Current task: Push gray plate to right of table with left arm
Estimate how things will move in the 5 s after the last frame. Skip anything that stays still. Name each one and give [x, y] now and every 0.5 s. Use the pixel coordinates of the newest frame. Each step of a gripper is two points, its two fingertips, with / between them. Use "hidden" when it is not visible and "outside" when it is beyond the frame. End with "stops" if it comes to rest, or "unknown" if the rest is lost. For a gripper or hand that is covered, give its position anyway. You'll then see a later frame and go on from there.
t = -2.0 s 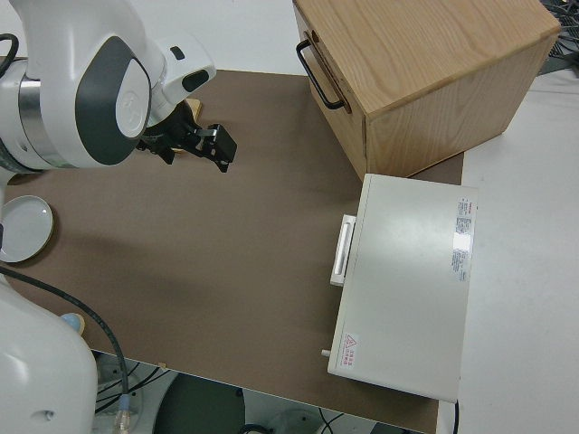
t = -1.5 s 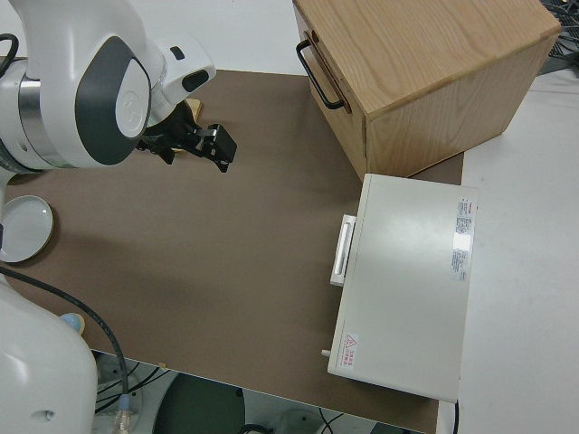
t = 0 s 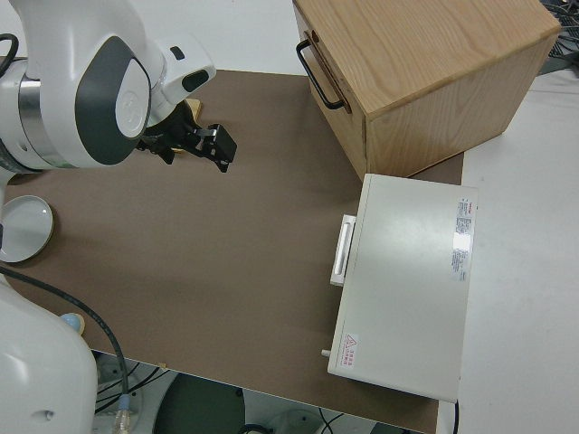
gray plate: [21, 229] [21, 229] [21, 229] [21, 229] [21, 229] [21, 229] [21, 229] [23, 229] [40, 231] [62, 237] [84, 244]
left gripper: outside outside outside outside outside outside outside outside [18, 232]/[15, 236] [37, 240]/[34, 243] [58, 248]/[55, 252]

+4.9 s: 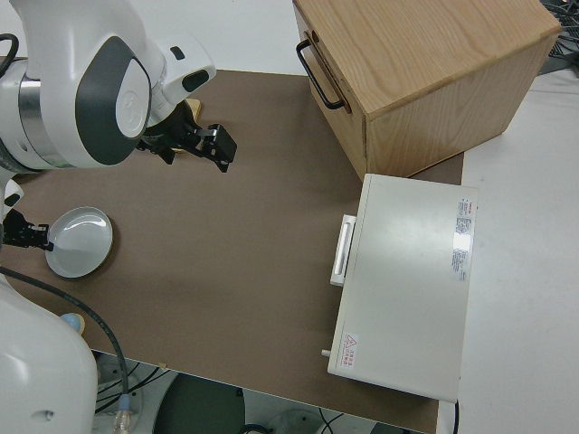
gray plate: [79, 242] [98, 248] [117, 254] [135, 258] [152, 258] [164, 256] [175, 252] stops
left gripper: [53, 246]/[51, 250] [71, 254]/[69, 258] [89, 263]/[87, 267] [107, 269]/[104, 273] [124, 272]/[121, 275] [137, 269]/[133, 273] [148, 265]/[143, 270] [138, 249]/[128, 256] [116, 225]/[96, 235] [98, 206]/[71, 218] outside

